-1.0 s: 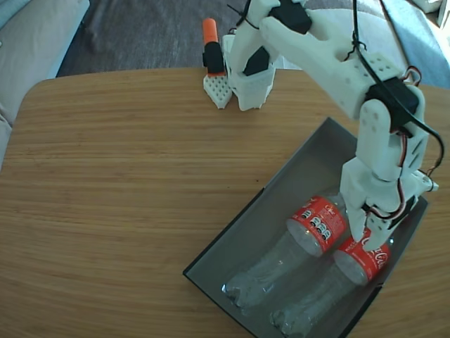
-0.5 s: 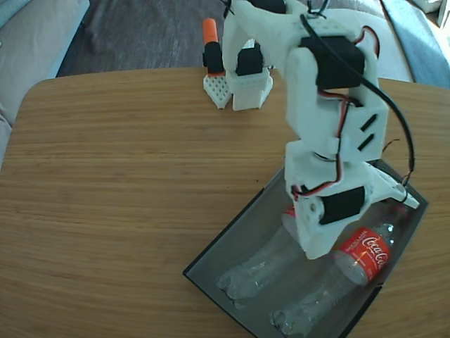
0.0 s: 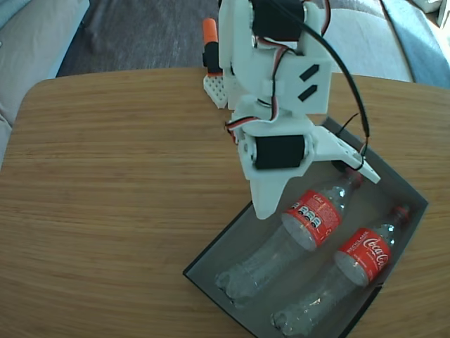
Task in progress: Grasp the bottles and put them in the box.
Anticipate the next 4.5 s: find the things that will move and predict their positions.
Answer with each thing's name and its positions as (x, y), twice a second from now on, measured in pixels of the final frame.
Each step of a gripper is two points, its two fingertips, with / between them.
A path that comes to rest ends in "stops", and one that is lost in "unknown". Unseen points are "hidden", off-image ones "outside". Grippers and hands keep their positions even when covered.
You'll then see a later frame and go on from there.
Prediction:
gripper: (262, 216)/(262, 216) (243, 193)/(243, 194) (238, 172)/(238, 172) (237, 161)/(237, 161) stops

